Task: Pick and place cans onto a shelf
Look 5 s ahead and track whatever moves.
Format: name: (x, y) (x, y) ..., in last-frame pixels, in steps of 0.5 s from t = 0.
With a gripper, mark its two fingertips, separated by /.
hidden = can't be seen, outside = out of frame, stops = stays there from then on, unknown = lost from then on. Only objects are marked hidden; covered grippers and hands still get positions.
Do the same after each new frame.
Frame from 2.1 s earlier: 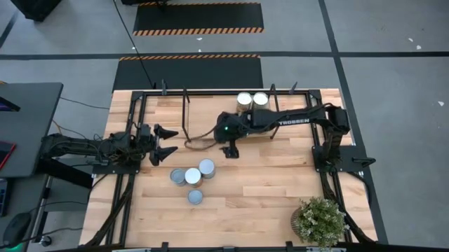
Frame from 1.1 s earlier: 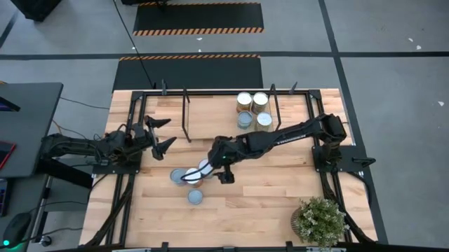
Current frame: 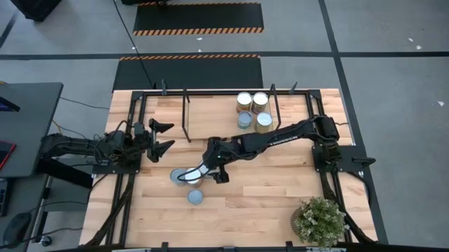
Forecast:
tall light-blue can: (207, 169) (207, 169) (207, 169) (207, 169) (207, 169) (207, 169) (207, 169) (207, 169) hidden hidden (212, 136)
robot's left gripper: (175, 125)/(175, 140) (179, 133)/(178, 147) (177, 130)/(178, 145) (167, 116)/(172, 133) (164, 114)/(170, 132) (164, 114)/(170, 132) (167, 118)/(170, 137) (169, 121)/(172, 139) (172, 123)/(173, 140) (175, 126)/(175, 141) (179, 133)/(178, 146)
robot's right gripper: (208, 175)/(205, 156) (205, 170)/(204, 150) (201, 168)/(200, 148) (201, 174)/(200, 154) (203, 174)/(201, 155) (203, 172)/(201, 153) (202, 175)/(201, 156) (204, 178)/(202, 160) (207, 178)/(205, 160) (212, 173)/(209, 157) (213, 142)/(209, 127)

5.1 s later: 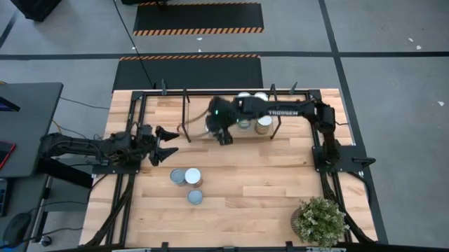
tall light-blue can: (213, 129) (223, 108) stops
robot's left gripper: (180, 135)/(178, 148) (181, 141)/(179, 154) (181, 144)/(178, 157) (181, 143)/(178, 157) (180, 141)/(178, 159) (178, 134)/(180, 152) (177, 132)/(179, 152) (180, 138)/(179, 157) (182, 145)/(181, 162) (184, 149)/(183, 165) (183, 153)/(183, 169)
robot's right gripper: (213, 136)/(211, 121) (222, 113)/(220, 99) (223, 113)/(222, 99) (226, 112)/(226, 96) (227, 113)/(227, 97) (215, 122)/(215, 104) (204, 150)/(203, 131) (202, 171)/(200, 151) (197, 179)/(195, 159) (193, 185)/(190, 165) (188, 186)/(187, 166)

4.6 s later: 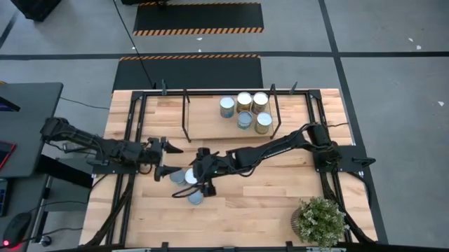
tall orange can: (194, 178) (194, 178) (194, 178) (194, 178) (195, 175) (199, 159) (216, 137) (226, 124) (228, 121) stops
robot's right gripper: (192, 185)/(190, 165) (188, 186)/(188, 166) (191, 185)/(191, 165) (191, 185)/(192, 166) (192, 183)/(193, 165) (195, 171)/(196, 156) (212, 141)/(215, 126) (223, 129)/(227, 115) (224, 126)/(229, 111) (225, 122)/(231, 106) (220, 126)/(224, 109)

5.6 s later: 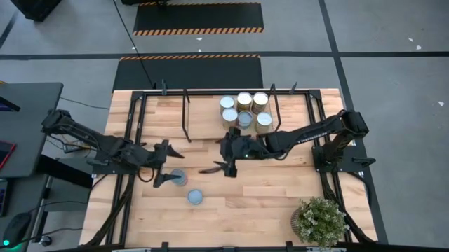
short pink can: (179, 177) (179, 177) (179, 178) (183, 178) (199, 167) (210, 133) (208, 118) (213, 125) stops
robot's left gripper: (184, 158)/(182, 176) (164, 165)/(166, 182) (175, 170)/(177, 187) (180, 176)/(183, 189) (200, 163)/(202, 176) (206, 132)/(209, 143) (204, 114)/(208, 124) (213, 123)/(214, 134) (213, 122)/(215, 135) (210, 121)/(211, 136) (208, 117)/(210, 133)
robot's right gripper: (214, 161)/(216, 142) (222, 173)/(222, 154) (227, 172)/(228, 154) (232, 172)/(232, 154) (243, 167)/(245, 149) (246, 165)/(248, 147) (243, 165)/(245, 146) stops

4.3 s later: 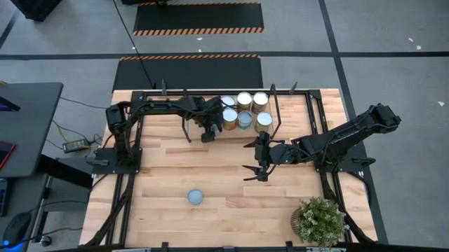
short grey can: (195, 197) (195, 197) (195, 197) (195, 197) (195, 197) hidden hidden hidden hidden (201, 152) (199, 135)
robot's left gripper: (212, 120)/(213, 135) (209, 119)/(210, 135) (203, 113)/(204, 130) (201, 144)/(200, 163) (190, 174)/(190, 193) (189, 186)/(188, 205) (196, 186)/(194, 205) (196, 185)/(195, 203) (198, 174)/(199, 187) (202, 148)/(204, 161) (197, 128)/(198, 140)

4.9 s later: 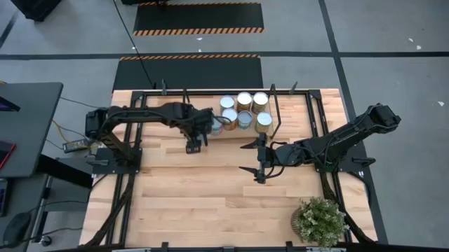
short grey can: (199, 137) (199, 131) (200, 128) (202, 129) stops
robot's left gripper: (198, 130)/(198, 143) (197, 124)/(198, 136) (199, 122)/(200, 135) (199, 124)/(200, 136) (201, 120)/(202, 132) (202, 120)/(201, 133) (202, 120)/(201, 133) (201, 120)/(200, 133) (203, 120)/(203, 133) stops

